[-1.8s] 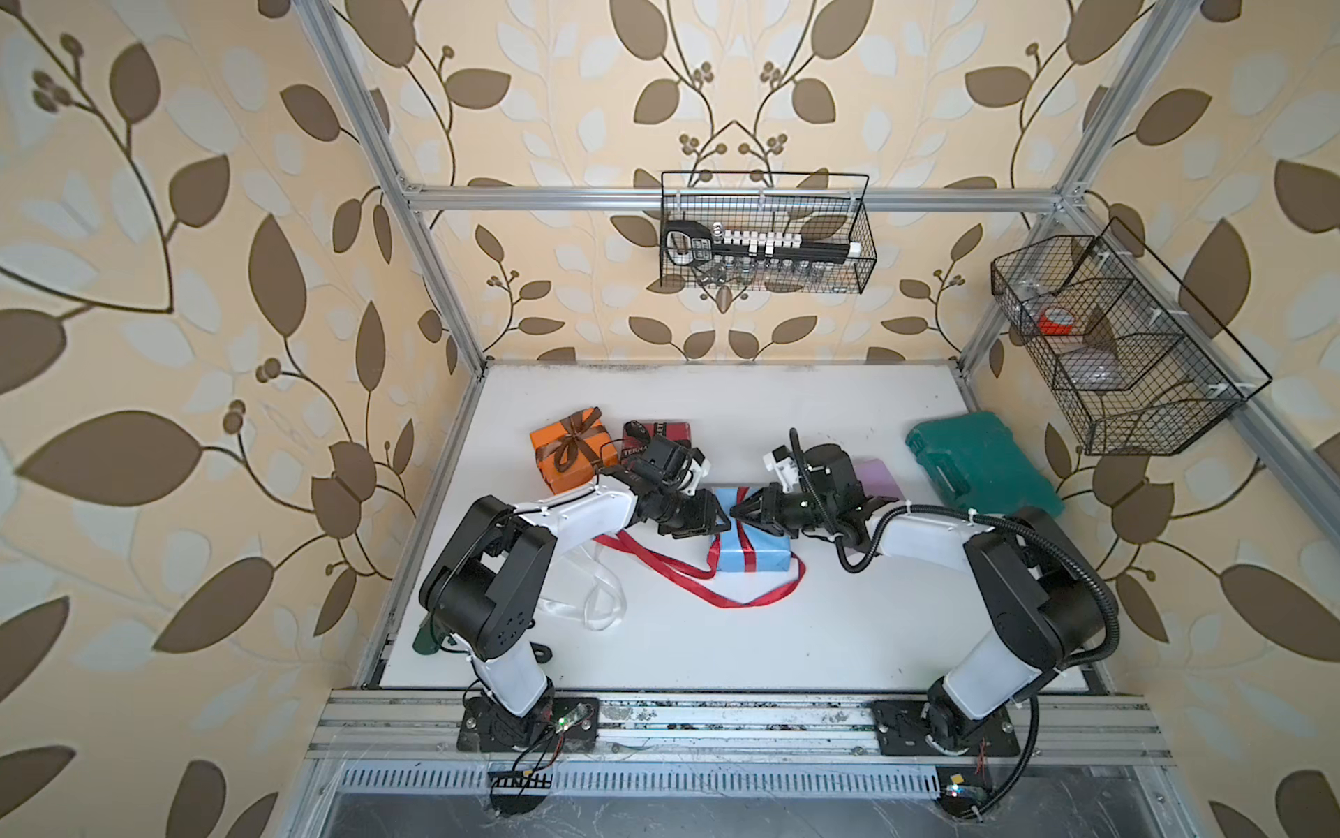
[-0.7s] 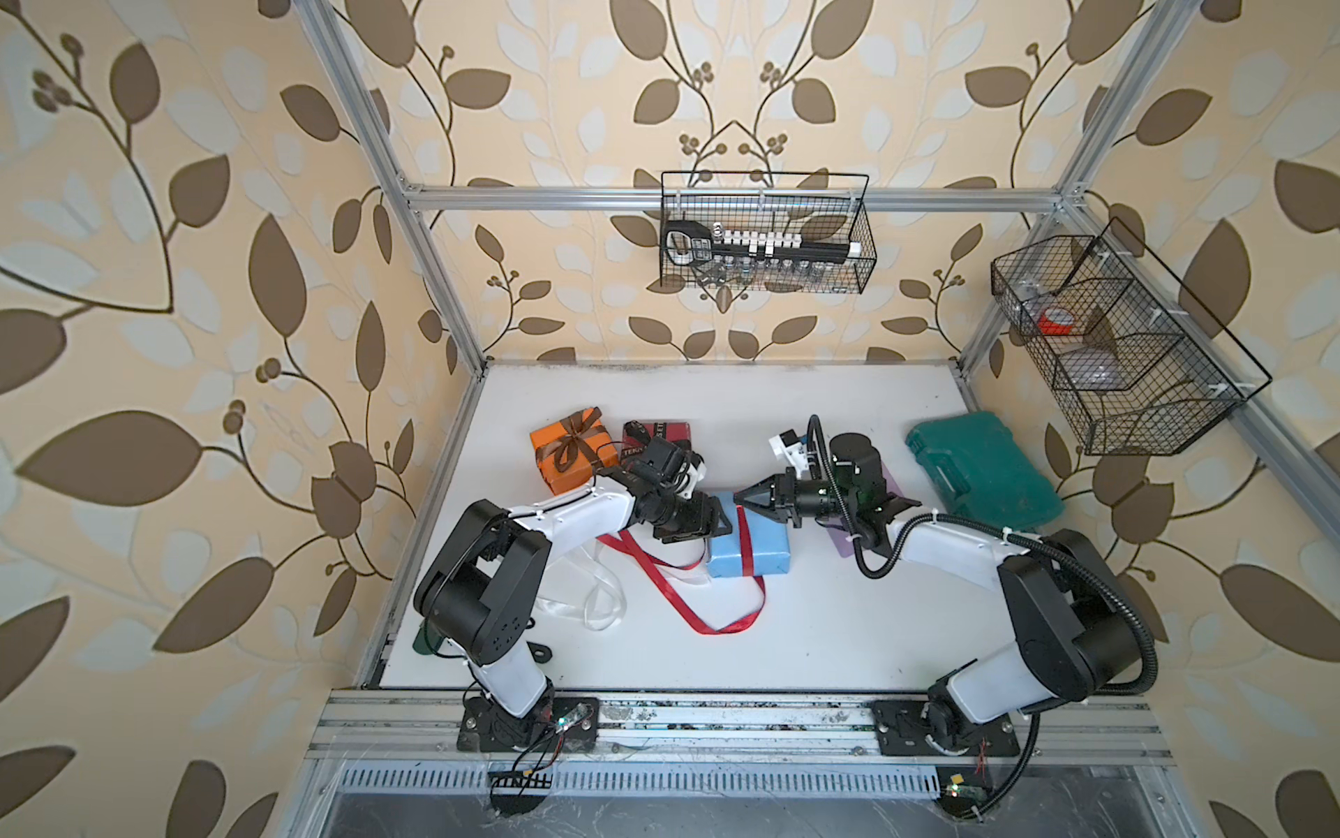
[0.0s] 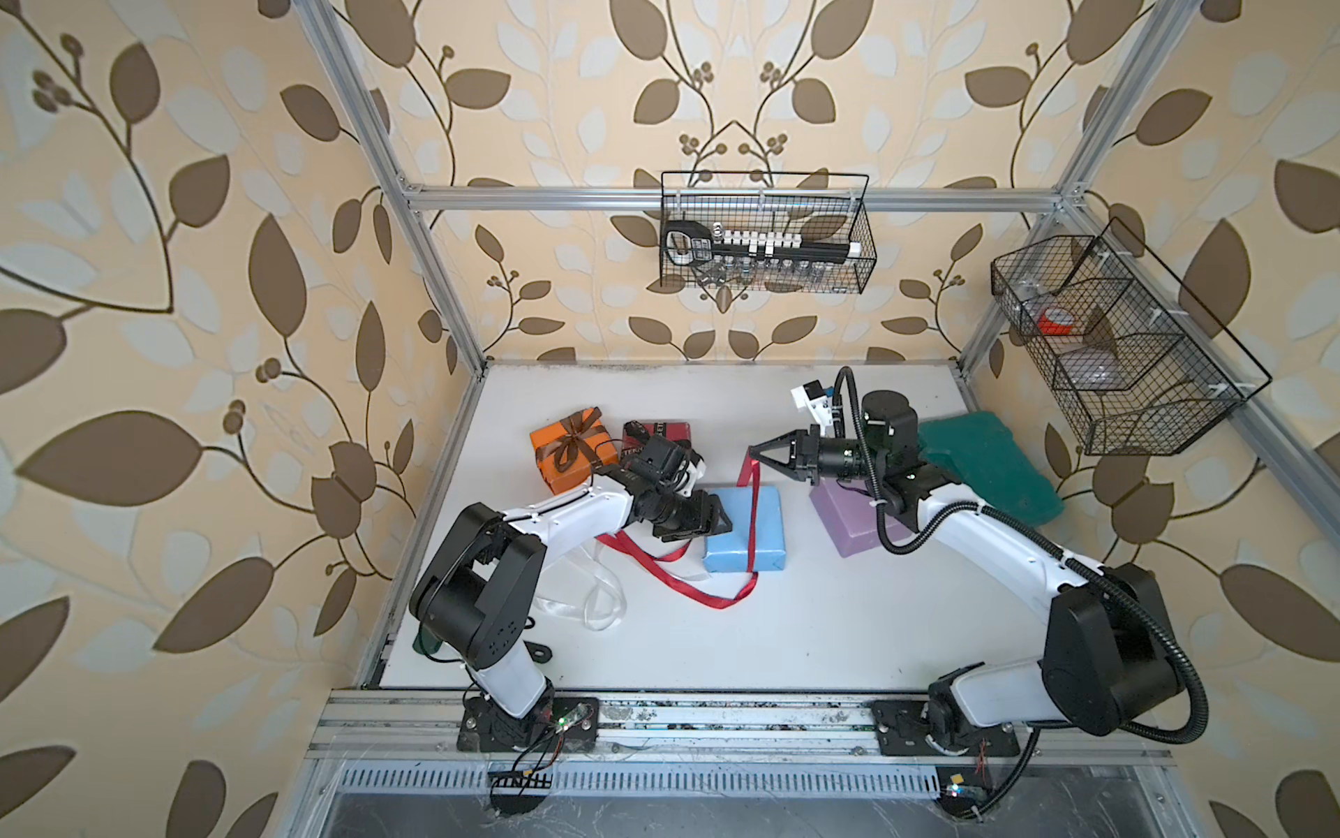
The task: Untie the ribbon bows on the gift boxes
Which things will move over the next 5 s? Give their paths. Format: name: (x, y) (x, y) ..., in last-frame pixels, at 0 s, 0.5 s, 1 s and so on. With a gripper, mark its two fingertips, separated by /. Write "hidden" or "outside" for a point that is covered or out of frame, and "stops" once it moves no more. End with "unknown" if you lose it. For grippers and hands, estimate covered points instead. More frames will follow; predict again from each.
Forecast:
red ribbon: (706, 545) (716, 530) (729, 524) (754, 499) (766, 471) (786, 419) (796, 398) (787, 428) (784, 441) (780, 448) (774, 433)
robot's left gripper: (700, 533)/(731, 528) (706, 525)/(736, 519) (713, 527)/(744, 522) (710, 533)/(742, 527) (717, 519)/(749, 514) (719, 525)/(752, 520) (717, 525)/(751, 521) (722, 457)/(766, 470) (754, 414)/(798, 444) (774, 369)/(820, 400) (796, 382)/(798, 383)
robot's right gripper: (751, 452)/(751, 452) (754, 424)/(754, 424) (756, 407)/(756, 408) (769, 371)/(770, 371) (776, 349)/(776, 350) (804, 299)/(804, 300) (829, 270)/(828, 270) (815, 306)/(815, 306) (807, 322)/(807, 322) (803, 331)/(803, 332) (814, 333)/(814, 334)

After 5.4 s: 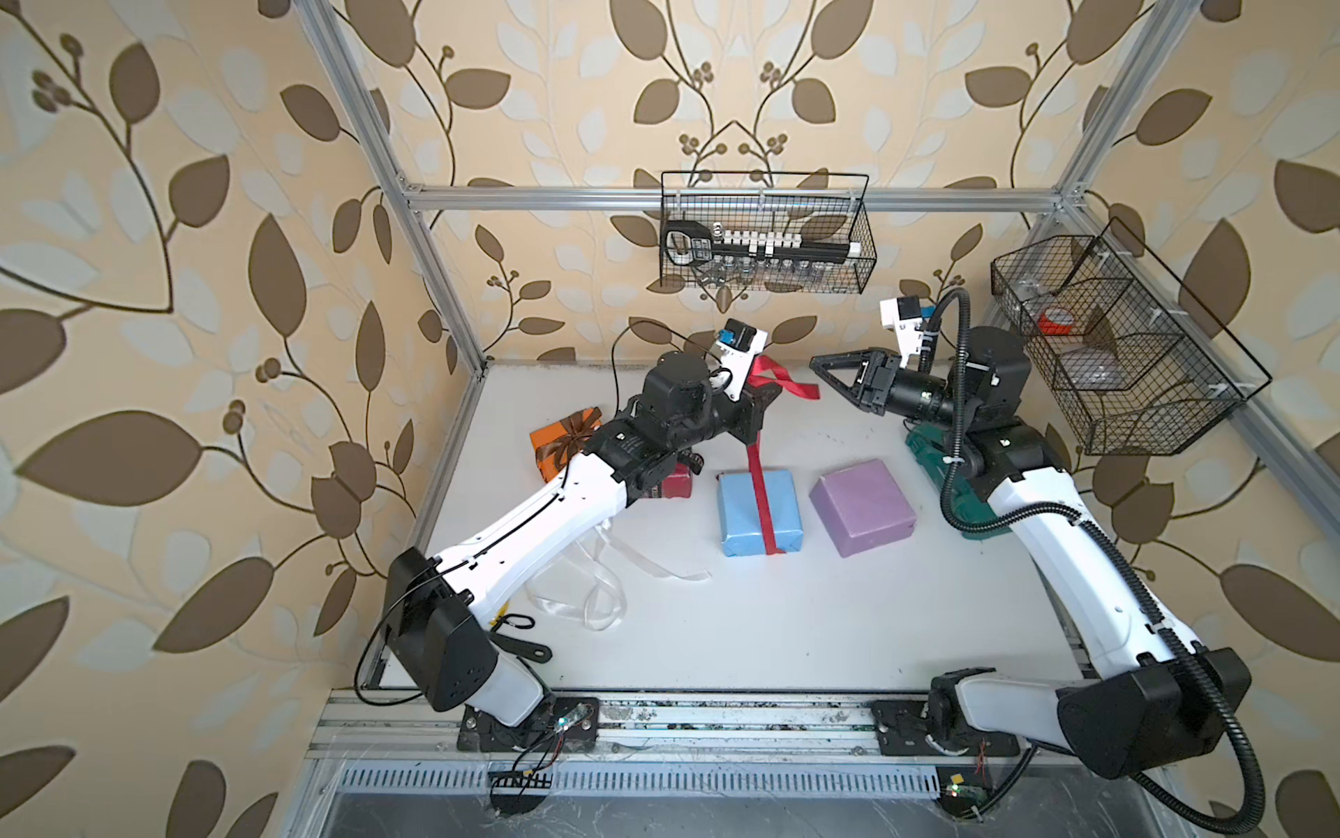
red ribbon: (764, 440) (754, 438) (755, 438) (756, 444) (755, 445) (752, 448) (753, 456) (762, 447) (784, 403) (794, 438) (797, 472)
robot's left gripper: (779, 387)/(780, 388) (769, 389)/(770, 389) (784, 389)/(785, 390) (778, 391)/(779, 391) (778, 394)/(780, 395) (738, 389)/(739, 389) (710, 416)/(753, 412) (677, 433)/(723, 428) (673, 435)/(720, 429) (692, 444)/(735, 444) (744, 434)/(781, 467)
robot's right gripper: (812, 361)/(817, 368) (811, 407)/(822, 416) (773, 501)/(790, 501) (750, 512)/(779, 476) (744, 459)/(766, 438) (754, 459)/(755, 458) (751, 431)/(751, 430) (745, 393)/(745, 394) (781, 312)/(781, 312) (801, 362)/(801, 363) (797, 395)/(798, 395)

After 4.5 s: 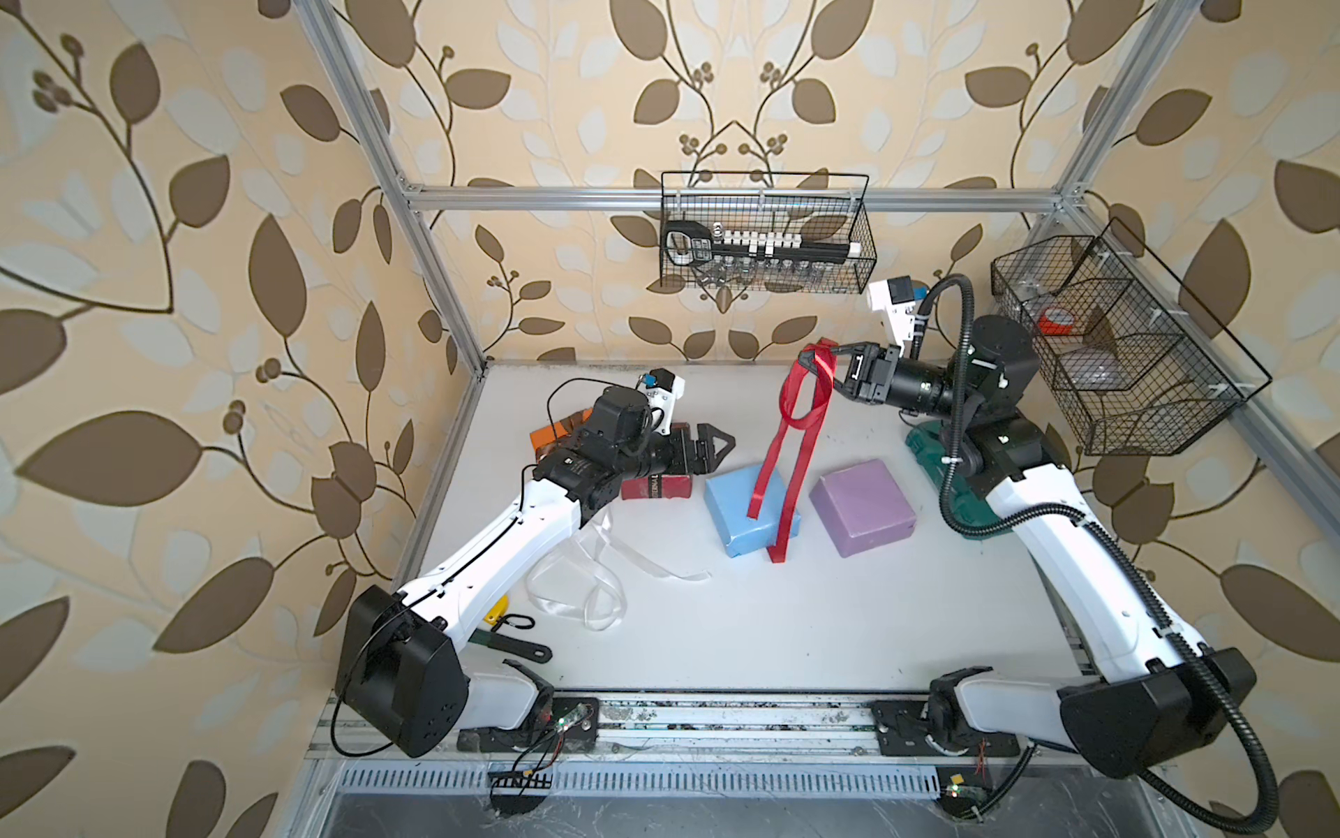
red ribbon: (794, 436) (796, 470) (797, 488) (798, 487) (776, 490) (730, 500) (670, 524) (631, 557) (623, 568) stops
robot's left gripper: (690, 443)/(733, 442) (743, 437)/(780, 469) (777, 418)/(810, 450) (819, 423)/(838, 444) (807, 456)/(808, 457) (734, 461)/(735, 462) (623, 476)/(624, 476) (588, 534)/(590, 534) (555, 534)/(610, 538) (658, 547)/(704, 541) (661, 568)/(707, 558)
robot's right gripper: (800, 356)/(800, 356) (798, 393)/(798, 393) (789, 413)/(790, 413) (794, 408)/(794, 408) (797, 413)/(809, 417) (796, 448)/(828, 456) (777, 469)/(813, 468) (765, 479)/(804, 475) (765, 493)/(801, 491) (729, 548)/(748, 546) (728, 552)/(747, 551)

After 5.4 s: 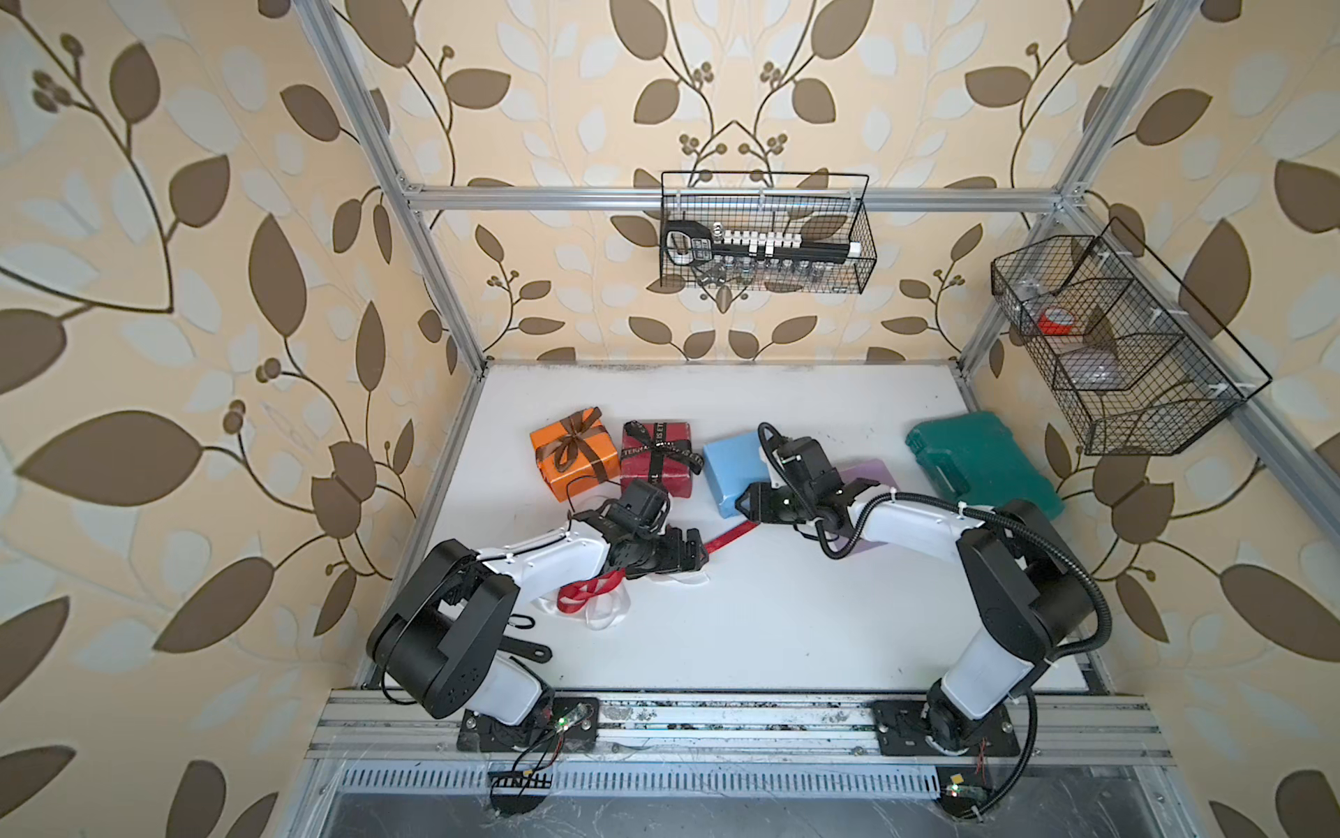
blue gift box: (743, 471) (727, 432) (723, 420) (720, 413) stops
dark red gift box: (655, 459) (655, 459) (655, 459) (655, 459) (655, 459) (658, 456) (668, 452) (700, 467) (736, 518) (764, 531) (766, 534)
black printed ribbon: (662, 450) (662, 450) (662, 450) (662, 450) (662, 450) (663, 449) (670, 445) (701, 461) (740, 514) (768, 526) (768, 529)
robot's left gripper: (658, 566)/(703, 559) (654, 565)/(700, 560) (632, 572)/(681, 568) (610, 498)/(657, 482) (617, 481)/(657, 461) (630, 467)/(667, 447) (638, 463)/(670, 444) (679, 497)/(715, 482) (706, 518)/(745, 506) (730, 524)/(772, 514) (696, 506)/(742, 500)
robot's right gripper: (738, 504)/(758, 506) (733, 459)/(754, 463) (735, 436)/(757, 442) (699, 453)/(723, 457) (681, 459)/(703, 464) (675, 453)/(693, 459) (682, 447)/(697, 453) (715, 460)/(731, 463) (746, 537)/(767, 542) (772, 544)/(805, 546) (788, 525)/(815, 522)

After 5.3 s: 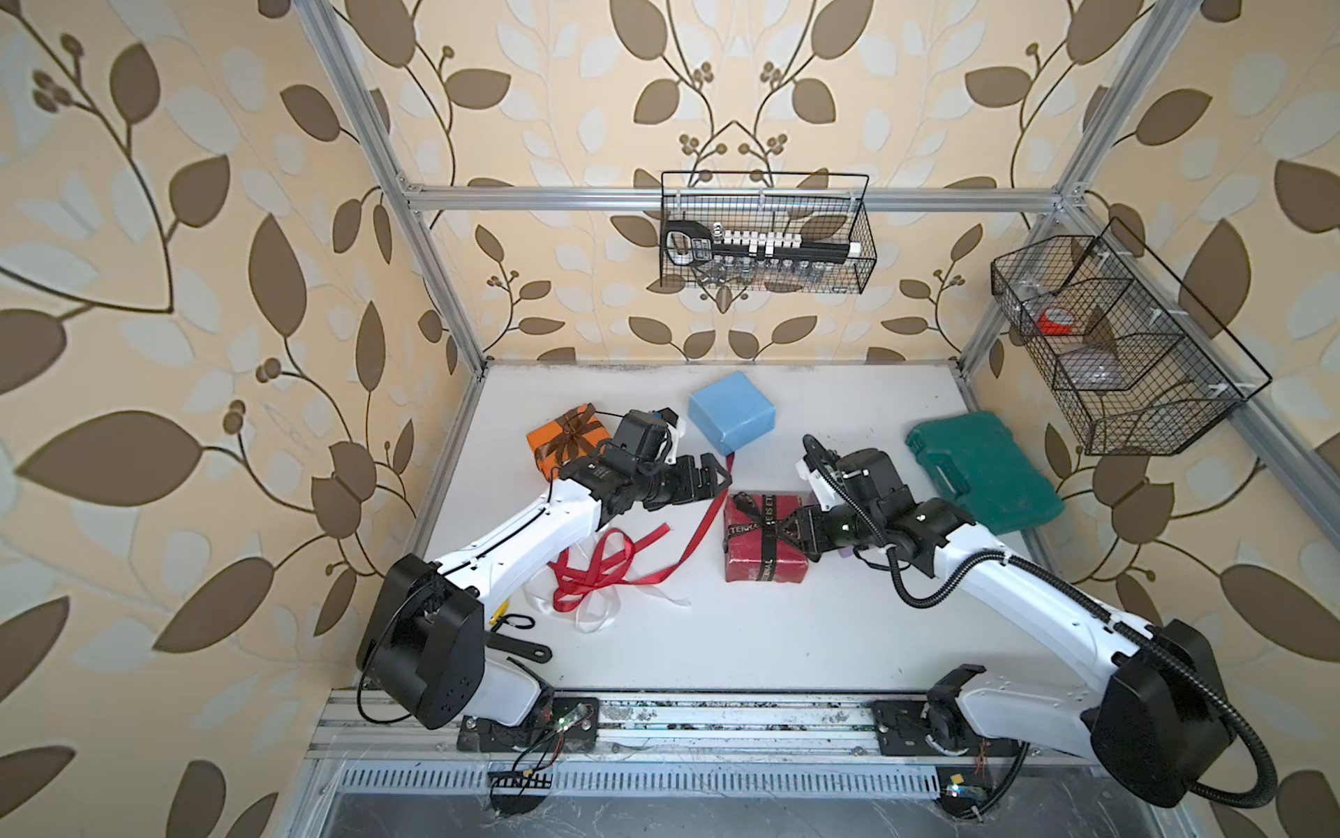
dark red gift box: (766, 536) (767, 537) (768, 538) (768, 538) (768, 538) (768, 538) (768, 538) (768, 538) (746, 526) (729, 516) (727, 515)
black printed ribbon: (768, 530) (769, 531) (770, 532) (770, 532) (770, 532) (770, 532) (770, 532) (770, 532) (753, 518) (739, 507) (736, 508)
robot's left gripper: (686, 490)/(730, 480) (701, 503)/(738, 492) (735, 514)/(760, 506) (756, 500)/(758, 499) (756, 500)/(757, 500) (746, 505)/(765, 499) (742, 502)/(762, 497) (752, 502)/(753, 501) (708, 485)/(709, 484) (662, 481)/(663, 480) (628, 468)/(630, 468)
robot's right gripper: (777, 530)/(797, 527) (778, 534)/(779, 534) (782, 530)/(785, 529) (778, 533)/(792, 529) (775, 541)/(787, 537) (782, 538)/(784, 538) (782, 536)/(783, 536) (781, 536)/(783, 535) (791, 520)/(793, 520) (826, 519)/(828, 519) (870, 516)/(872, 517)

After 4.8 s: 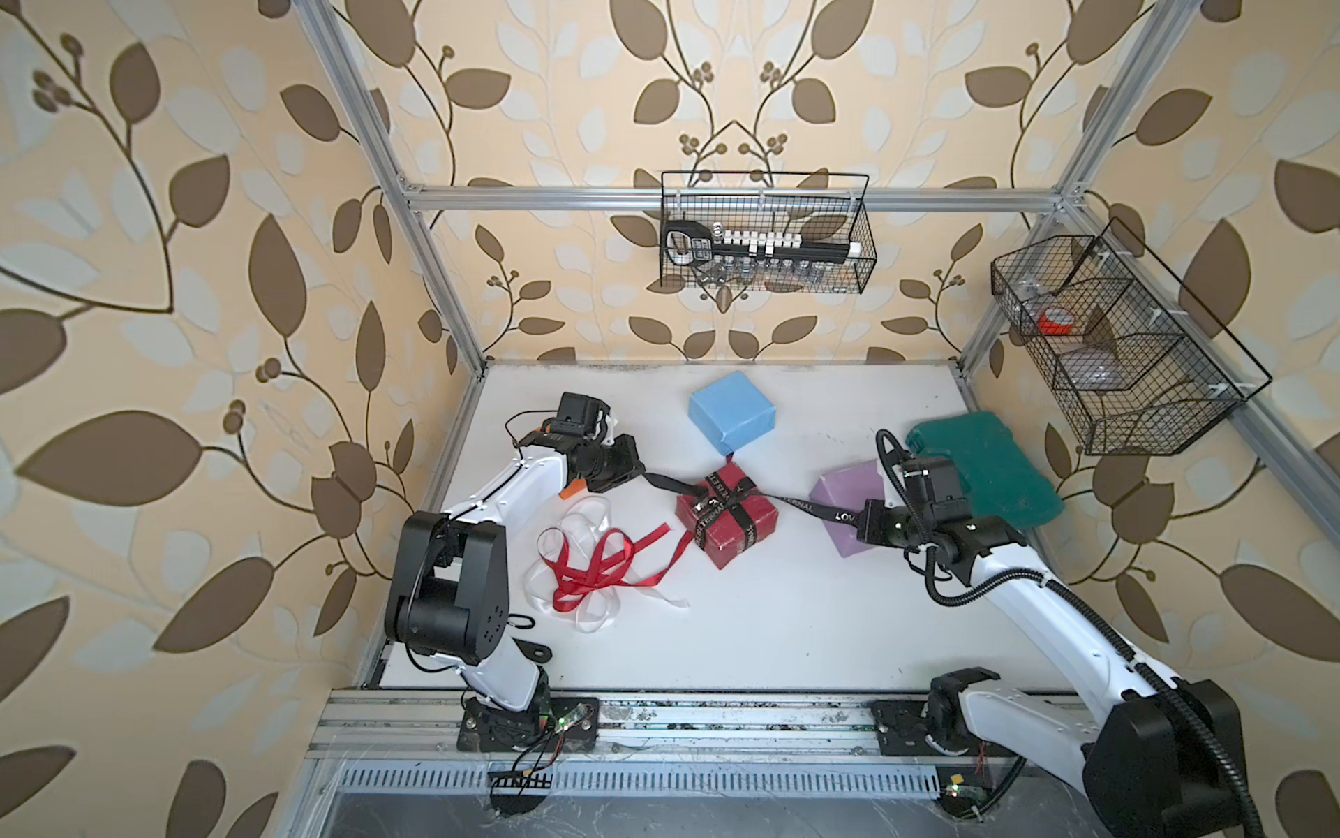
black printed ribbon: (737, 505) (735, 513) (729, 517) (728, 516) (727, 514) (725, 512) (722, 507) (720, 503) (722, 498) (737, 490) (768, 478)
robot's left gripper: (641, 469)/(642, 468) (600, 482)/(628, 466) (644, 466)/(685, 451) (667, 497)/(709, 487) (659, 504)/(702, 497) stops
robot's right gripper: (856, 519)/(858, 520) (860, 511)/(888, 518) (799, 495)/(826, 500) (736, 481)/(752, 486) (729, 496)/(745, 502) (714, 498)/(728, 506) (704, 475)/(713, 486) (710, 467)/(723, 478) (701, 451)/(705, 463) (735, 409)/(732, 419) (839, 394)/(849, 412)

